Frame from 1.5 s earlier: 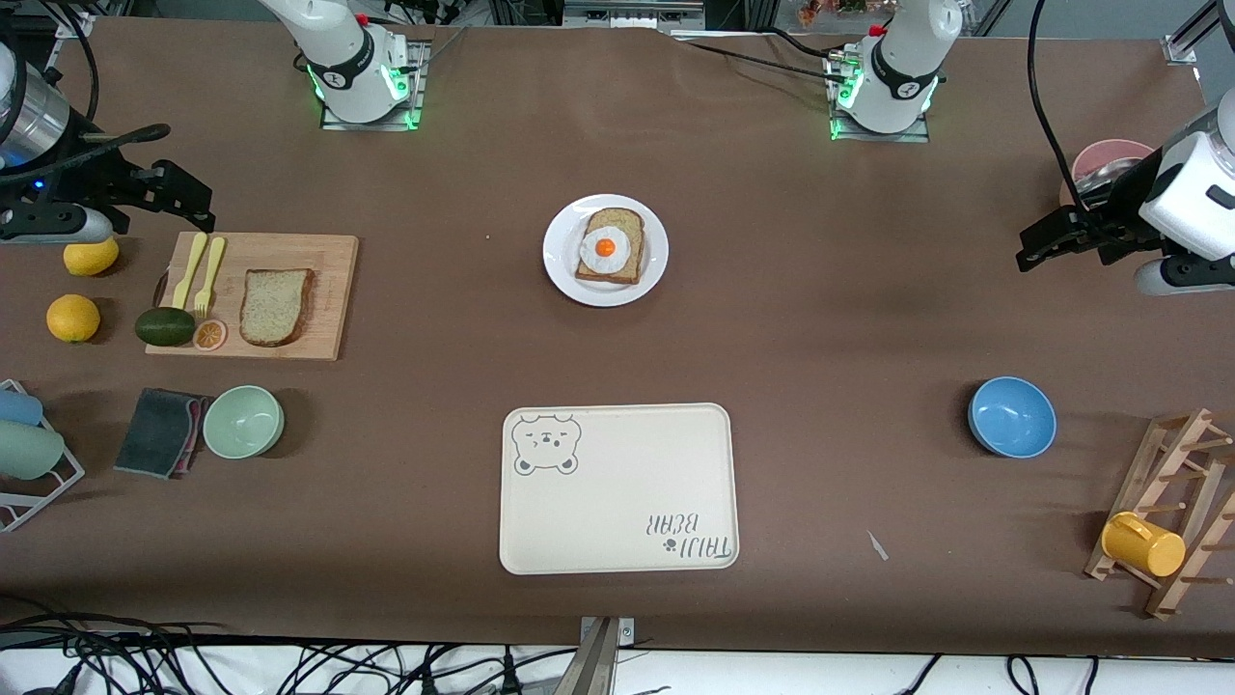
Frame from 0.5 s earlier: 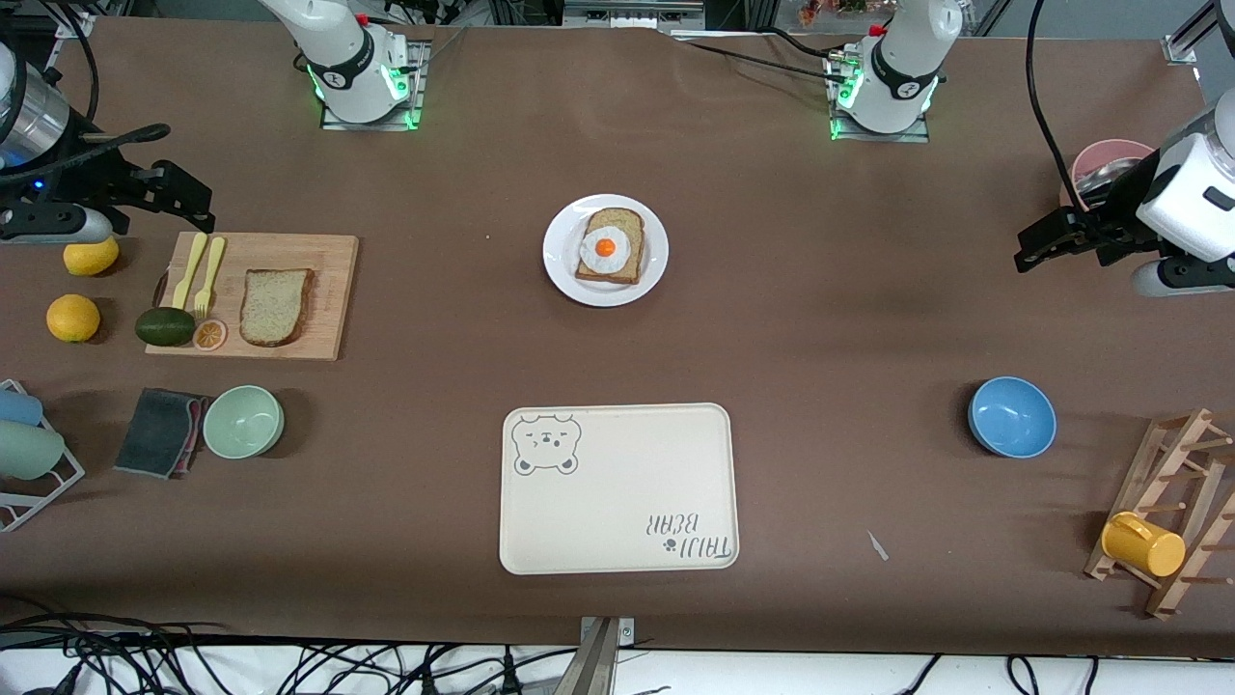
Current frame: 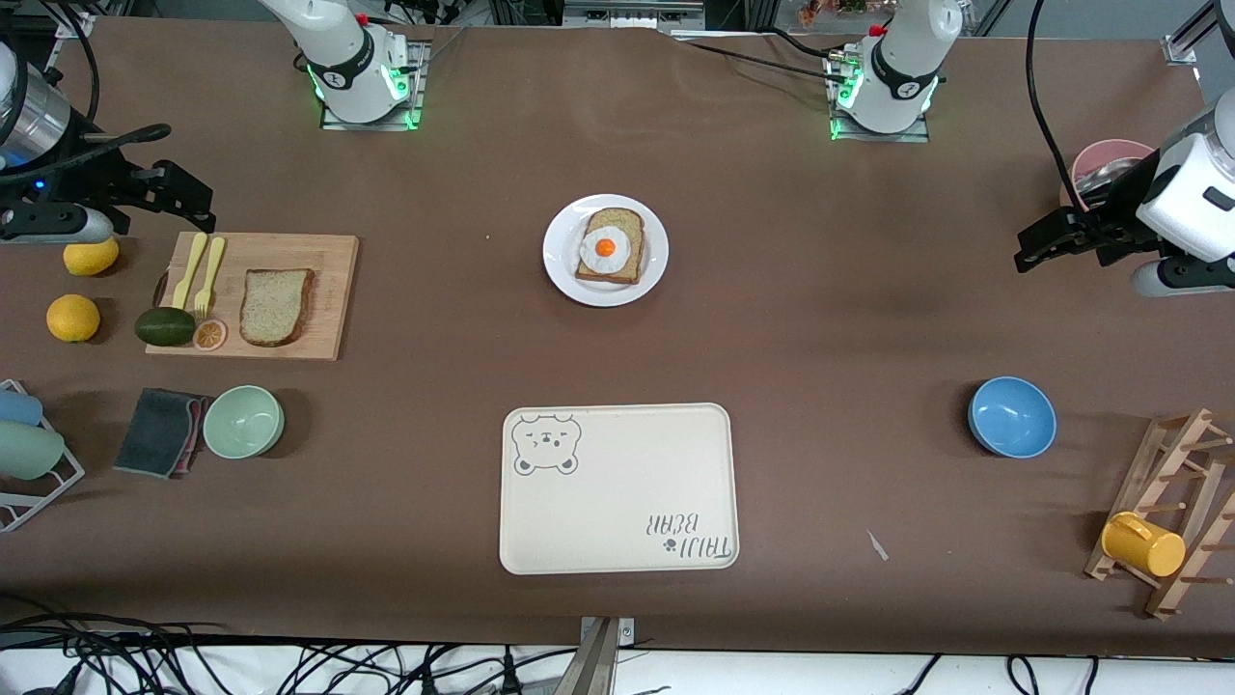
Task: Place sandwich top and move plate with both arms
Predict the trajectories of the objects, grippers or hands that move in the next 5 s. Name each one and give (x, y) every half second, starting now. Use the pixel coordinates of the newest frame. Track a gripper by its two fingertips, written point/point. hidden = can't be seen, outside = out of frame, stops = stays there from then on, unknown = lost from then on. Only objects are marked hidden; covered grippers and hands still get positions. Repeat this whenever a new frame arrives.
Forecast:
robot's right gripper: (130, 227)/(208, 226) (134, 228)/(211, 226) (135, 229)/(212, 227) (184, 228)/(258, 223) (232, 276)/(297, 273) (262, 297)/(317, 304) (272, 314)/(315, 322) (292, 319)/(302, 321) (293, 320)/(302, 321) (295, 321)/(298, 321) (278, 319)/(281, 319)

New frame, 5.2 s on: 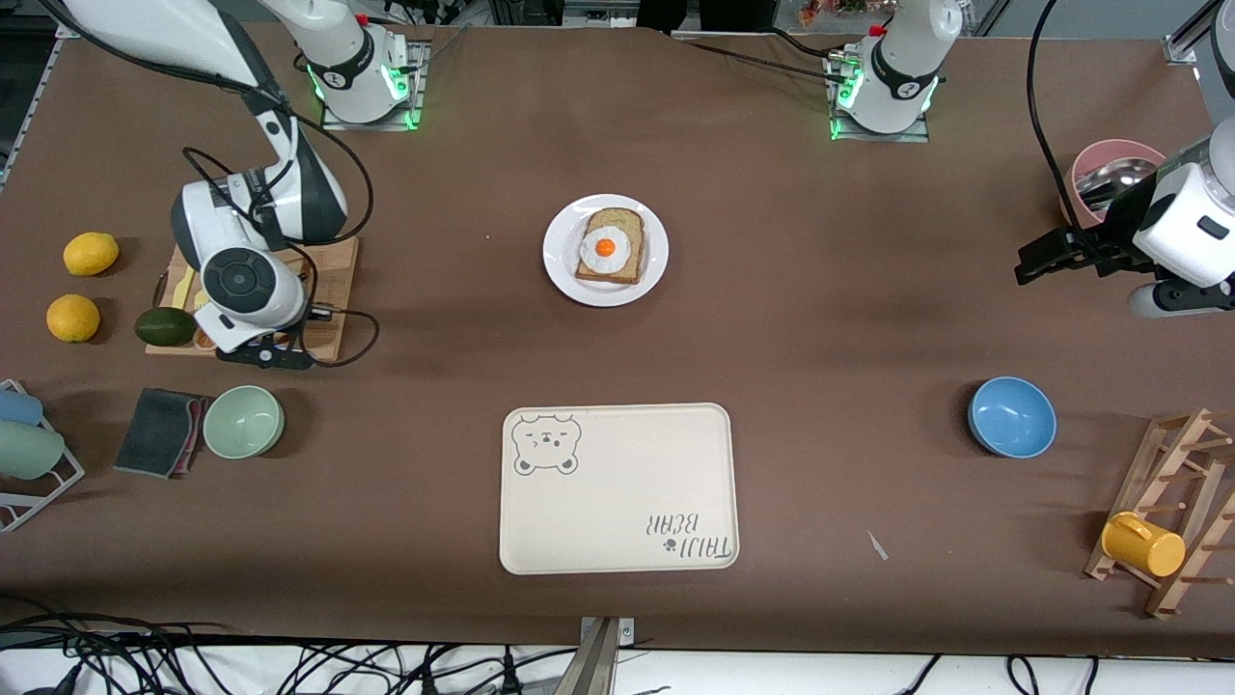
robot's left gripper: (1019, 276)/(1093, 269) (1014, 280)/(1087, 274) (1012, 283)/(1084, 276) (1011, 285)/(1083, 277) (1011, 286)/(1083, 277) (1008, 286)/(1079, 276) (1001, 290)/(1071, 281) (982, 303)/(1050, 294) (963, 322)/(1022, 312) (966, 349)/(1011, 333) (976, 363)/(1005, 350)
robot's right gripper: (296, 312)/(298, 312) (383, 278)/(386, 279) (536, 246)/(538, 247) (611, 246)/(613, 248) (607, 246)/(625, 255) (558, 252)/(608, 279) (417, 289)/(479, 308) (249, 300)/(317, 304) (142, 257)/(210, 260) (73, 233)/(146, 241) (74, 231)/(150, 238)

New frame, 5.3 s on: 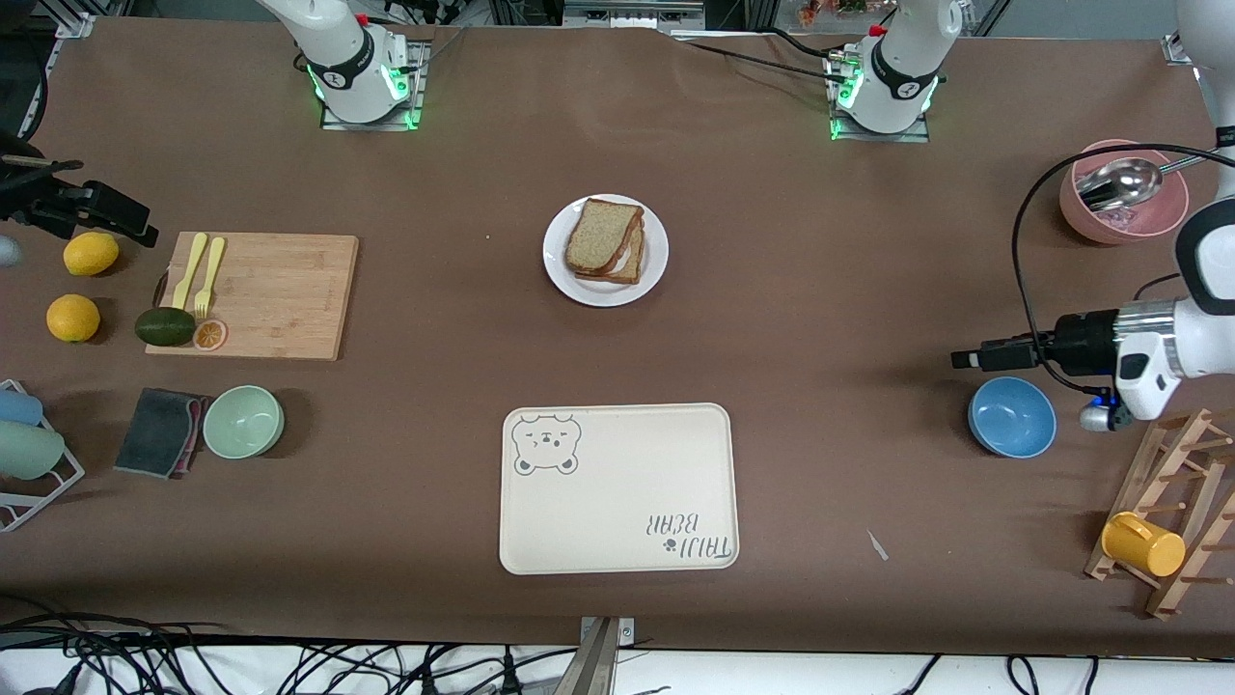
robot's left gripper: (952, 359)/(980, 349) (915, 323)/(942, 322) (883, 288)/(908, 294) (871, 286)/(896, 293) (848, 280)/(875, 290) (805, 272)/(823, 284) (760, 275)/(772, 287) (708, 289)/(723, 301) (689, 298)/(712, 309) (689, 284)/(709, 299) (660, 260)/(680, 277)

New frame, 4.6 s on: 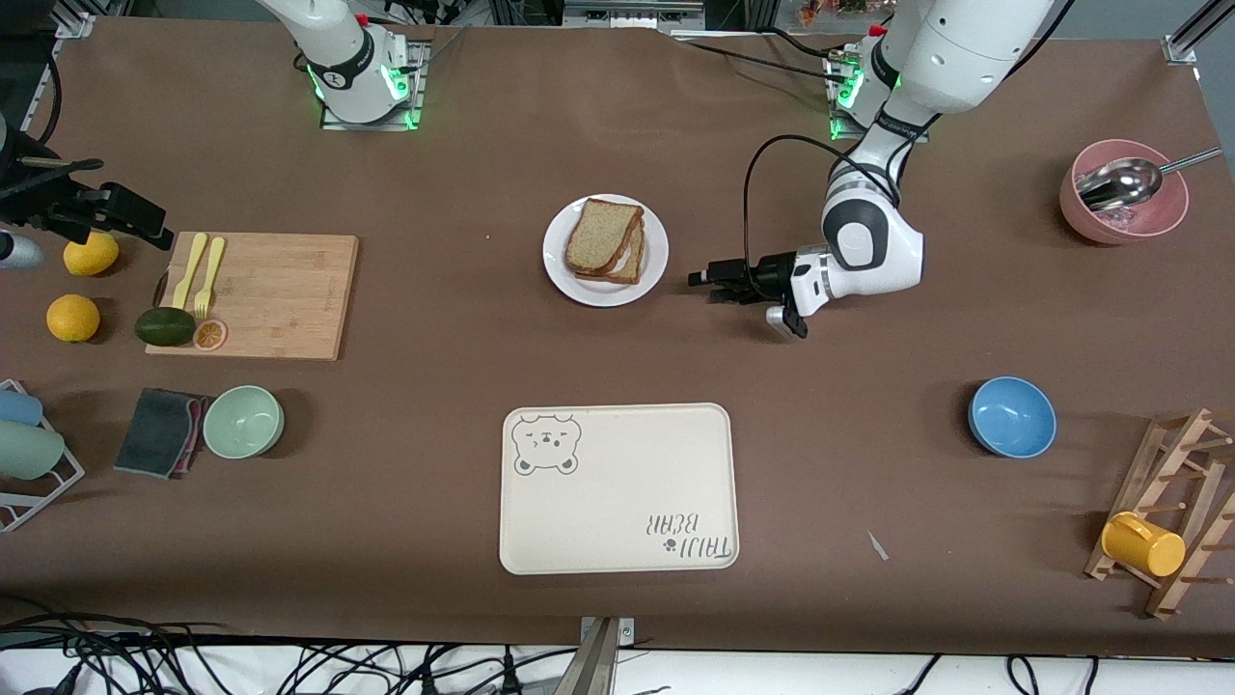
robot's left gripper: (687, 281)/(707, 296) (657, 258)/(677, 275) (654, 252)/(675, 269) (650, 243)/(671, 261) (645, 239)/(666, 255) (645, 241)/(661, 253) (646, 243)/(655, 250) stops

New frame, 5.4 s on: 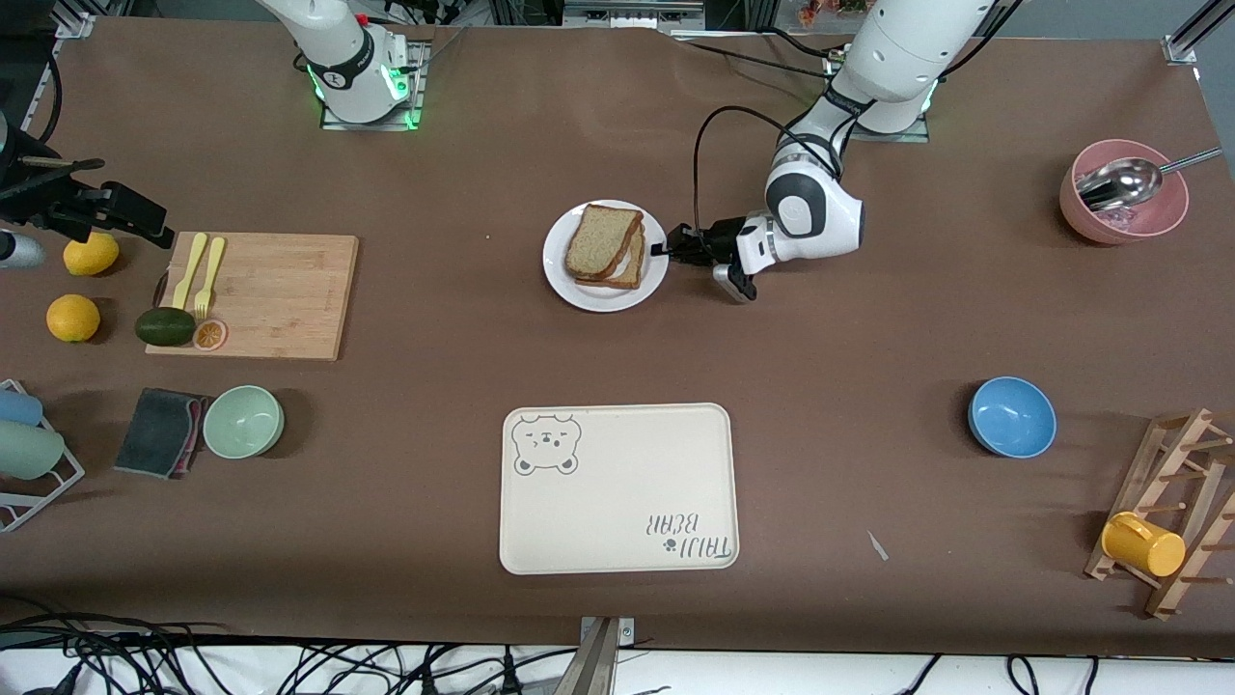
plain bread slice: (602, 241) (601, 259) (601, 292) (605, 348) (612, 408) (619, 455) (629, 487) stops
white round plate: (606, 255) (605, 273) (606, 306) (613, 360) (622, 418) (630, 465) (642, 497) stops
bread slice with fried egg: (610, 253) (611, 268) (612, 299) (620, 353) (630, 410) (639, 457) (650, 486) stops
robot's left gripper: (651, 251)/(652, 252) (652, 265)/(653, 266) (651, 292)/(652, 293) (660, 344)/(661, 345) (668, 394)/(669, 394) (674, 438)/(675, 438) (684, 465)/(685, 465) (678, 469)/(679, 469) (672, 468)/(676, 467) (671, 468)/(686, 466) (678, 472)/(699, 469)

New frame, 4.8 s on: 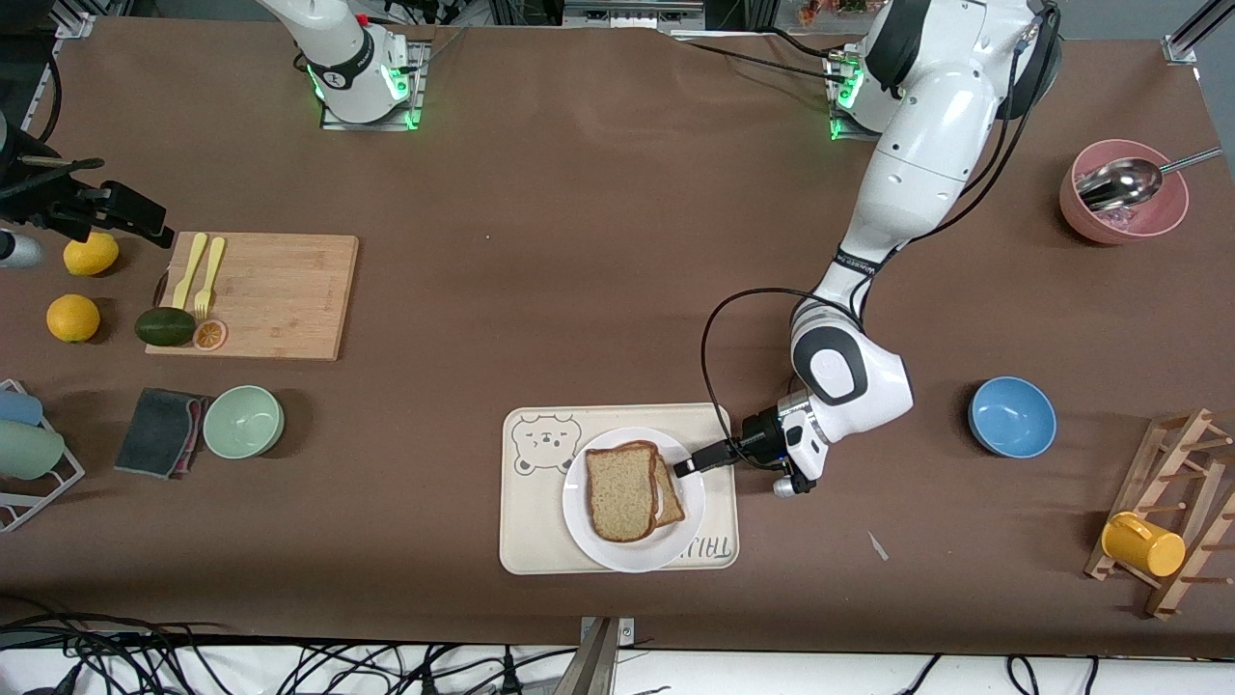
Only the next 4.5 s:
robot's left gripper: (674, 472)/(692, 468) (684, 474)/(708, 468) (688, 472)/(715, 467) (724, 462)/(760, 462) (799, 444)/(838, 449) (890, 430)/(941, 437) (972, 399)/(1034, 404) (1015, 311)/(1083, 313) (976, 270)/(1045, 274) (976, 267)/(1049, 270)

